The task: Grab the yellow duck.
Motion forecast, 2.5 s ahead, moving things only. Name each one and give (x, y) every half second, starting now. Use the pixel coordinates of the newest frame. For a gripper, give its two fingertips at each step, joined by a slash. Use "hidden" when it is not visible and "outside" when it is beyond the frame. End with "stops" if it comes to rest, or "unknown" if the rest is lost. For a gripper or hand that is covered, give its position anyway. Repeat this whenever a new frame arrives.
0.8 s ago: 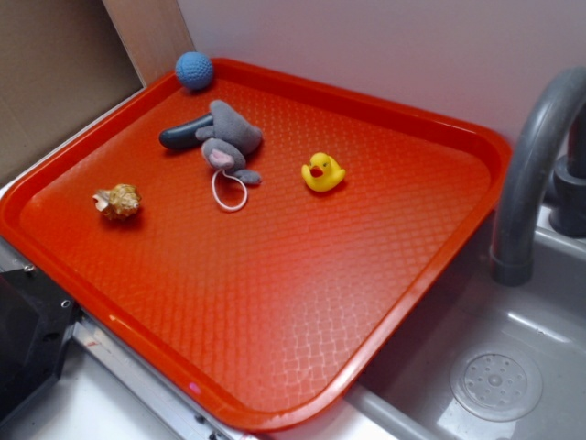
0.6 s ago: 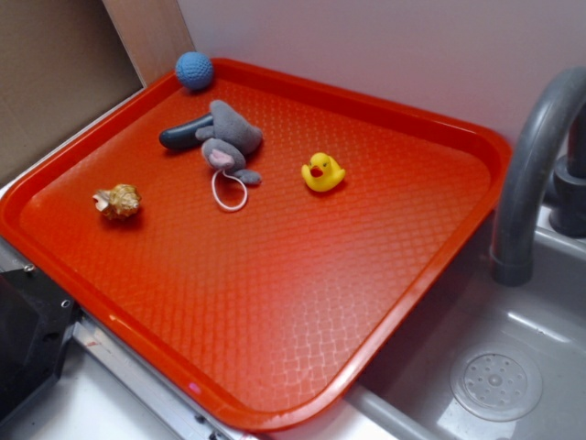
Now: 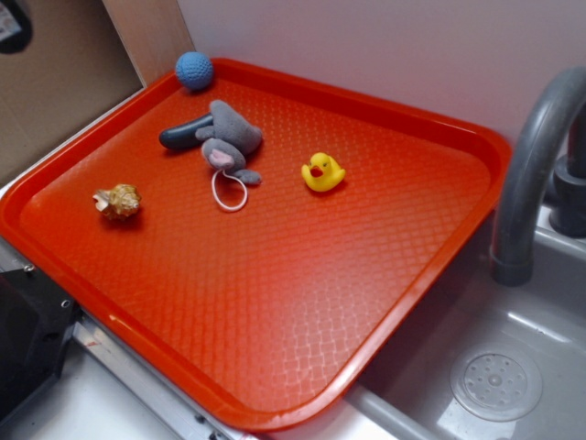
yellow rubber duck: (323, 173) (323, 173) (323, 173) (328, 169) (330, 175) (312, 161)
robot's right gripper: outside/(36, 21) (193, 28)/(199, 74) (286, 98)/(287, 141) (336, 143)/(331, 182) (351, 160)/(342, 198) (336, 155)/(333, 190)

